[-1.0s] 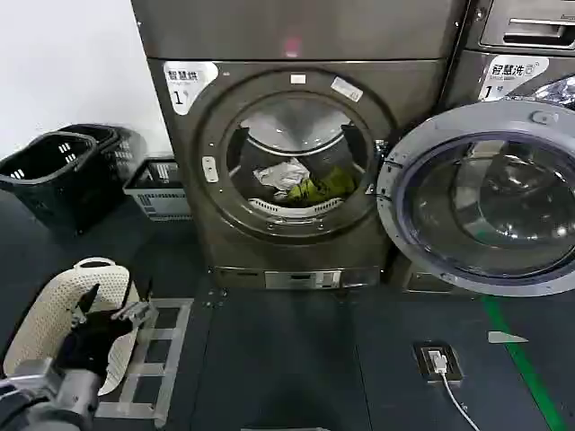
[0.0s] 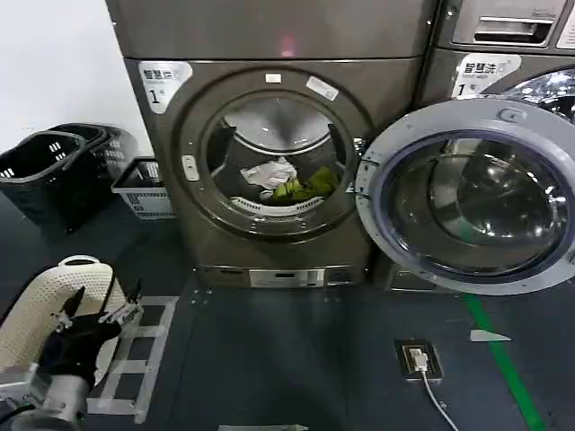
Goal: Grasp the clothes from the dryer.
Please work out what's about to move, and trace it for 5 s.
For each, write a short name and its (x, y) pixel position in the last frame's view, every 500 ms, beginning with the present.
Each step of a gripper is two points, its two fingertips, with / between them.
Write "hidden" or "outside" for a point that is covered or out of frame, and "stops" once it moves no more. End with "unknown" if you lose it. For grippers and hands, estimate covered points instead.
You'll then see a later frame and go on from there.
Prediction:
yellow-green garment: (306, 187) (288, 186) (272, 185) (268, 186) (267, 191) (268, 199) (267, 209) (266, 219) (266, 226) stops
robot's left gripper: (93, 293)/(137, 286) (92, 294)/(136, 287) (103, 294)/(145, 288) (106, 292)/(148, 287) (110, 287)/(152, 283) (115, 287)/(156, 283) (119, 288)/(160, 285) (120, 287)/(160, 284) (141, 270)/(179, 270) (180, 226)/(211, 226) (214, 186)/(241, 186)

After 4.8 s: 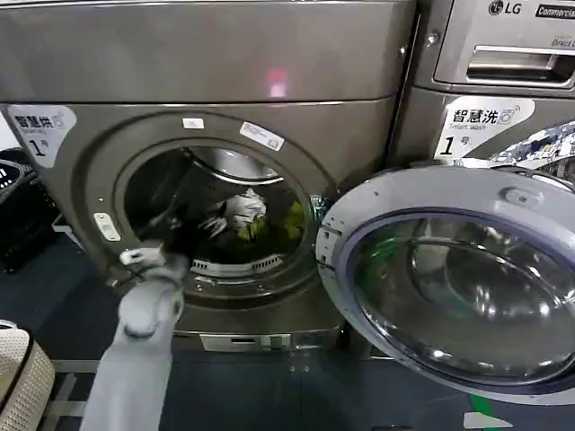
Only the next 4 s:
yellow-green garment: (267, 228) (267, 228) (267, 228) (267, 228) (267, 228) (267, 228) (272, 226) (268, 198) (246, 184)
robot's left gripper: (203, 200)/(231, 200) (222, 167)/(249, 167) (238, 165)/(262, 167) (276, 191)/(292, 207) (266, 229)/(271, 252) (259, 255)/(259, 255) (269, 249)/(269, 249) (279, 207)/(279, 207) (245, 175)/(245, 175)

